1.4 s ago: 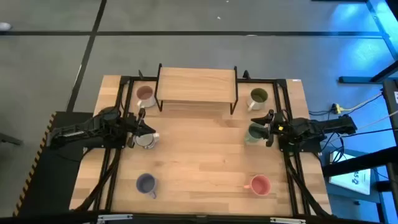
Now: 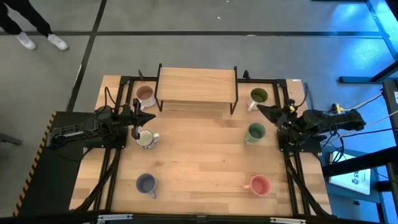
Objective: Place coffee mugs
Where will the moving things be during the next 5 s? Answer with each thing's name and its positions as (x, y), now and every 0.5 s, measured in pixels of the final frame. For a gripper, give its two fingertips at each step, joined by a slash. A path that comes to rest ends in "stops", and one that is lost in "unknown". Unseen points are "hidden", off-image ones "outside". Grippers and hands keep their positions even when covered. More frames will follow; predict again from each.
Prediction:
green mug: (254, 134) (254, 134) (254, 134) (254, 134) (252, 131) (240, 123) (222, 100) (221, 79) (225, 73) stops
robot's right gripper: (257, 108)/(256, 106) (250, 127)/(253, 123) (246, 138)/(252, 135) (244, 135)/(250, 132) (246, 135)/(247, 135) (233, 132)/(233, 132) (217, 102)/(217, 102) (220, 78)/(220, 78) (221, 75)/(221, 75) stops

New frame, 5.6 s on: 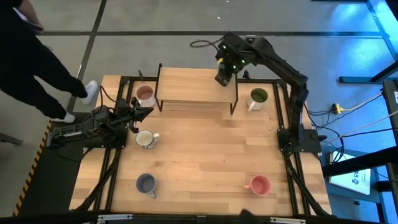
pink mug: (259, 185) (259, 185) hidden (259, 185) (259, 185) (259, 186) (255, 185) (241, 180) (217, 146) (200, 107) (203, 99)
robot's left gripper: (154, 109)/(154, 109) (154, 112)/(154, 112) (156, 118)/(156, 118) (156, 115)/(156, 115) (156, 114)/(156, 114) (156, 113)/(156, 113) (156, 113)/(156, 113) (156, 114)/(156, 114) (156, 114)/(156, 114) (156, 110)/(156, 110) (156, 110)/(156, 110)
robot's right gripper: (220, 77)/(224, 72) (215, 116)/(218, 109) (230, 152)/(234, 144) (260, 175)/(266, 169) (263, 185)/(269, 180) (261, 183)/(266, 178) (260, 180)/(260, 180) (243, 171)/(243, 170) (218, 136)/(218, 136) (205, 97)/(205, 97) (203, 77)/(203, 77)

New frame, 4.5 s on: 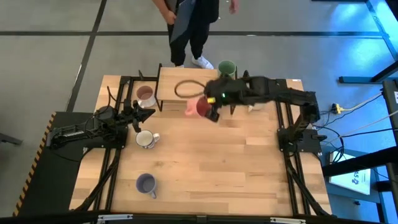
pink mug: (200, 107) (203, 99) (205, 91) (207, 86) stops
robot's left gripper: (156, 110)/(156, 110) (156, 110)/(156, 110) (156, 111)/(156, 111) (156, 111)/(156, 111) (156, 111)/(156, 111) (156, 110)/(156, 110) (155, 109)/(155, 109) (160, 99)/(161, 102) (184, 86)/(187, 91) (192, 82)/(195, 87) (191, 79)/(194, 84)
robot's right gripper: (205, 97)/(205, 97) (203, 77)/(203, 77) (208, 78)/(208, 77) (209, 80)/(209, 80) (208, 78)/(208, 76) (205, 72)/(207, 66) (205, 91)/(207, 85) (216, 95)/(217, 89) (239, 102)/(241, 96) (247, 103)/(248, 97) (246, 104)/(248, 98)

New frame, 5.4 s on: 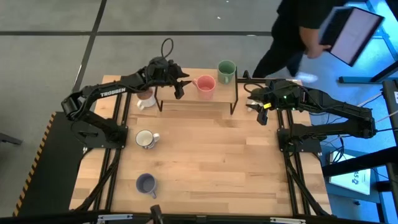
pink mug: (205, 86) (205, 86) (206, 88) (208, 88) (200, 71) (192, 65) (200, 68) (207, 71) stops
robot's left gripper: (189, 76)/(191, 81) (193, 77)/(194, 82) (197, 83)/(197, 88) (199, 88)/(199, 89) (192, 75)/(193, 77) (188, 74)/(190, 75) (202, 75)/(203, 75) (203, 78)/(205, 78) stops

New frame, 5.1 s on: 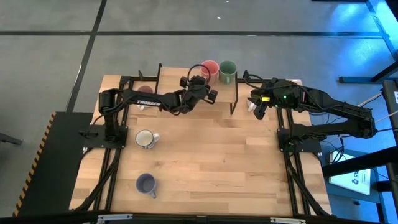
blue-grey mug: (147, 185) (147, 185) (147, 185) (147, 185) (147, 185) (147, 185) (147, 184) (146, 183) (156, 177) (178, 135) (176, 90)
robot's left gripper: (203, 76)/(208, 79) (203, 72)/(208, 75) (195, 82)/(199, 87) (179, 126)/(180, 131) (149, 159)/(150, 165) (141, 169)/(143, 174) (141, 171)/(143, 177) (143, 172)/(144, 176) (154, 169)/(154, 170) (173, 123)/(173, 124) (172, 77)/(173, 77)

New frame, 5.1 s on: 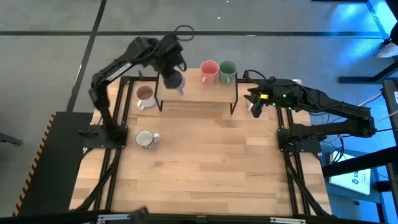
blue-grey mug: (175, 82) (182, 77) (187, 73) (188, 73) (191, 73) stops
robot's left gripper: (172, 72)/(172, 72) (182, 64)/(182, 65) (186, 66)/(186, 67) (187, 66)/(187, 67) (188, 63)/(189, 66) (191, 59)/(192, 63) (198, 69)/(200, 73) (197, 71)/(199, 74) (198, 73)/(198, 75) (197, 74)/(197, 75) (195, 77)/(195, 78)

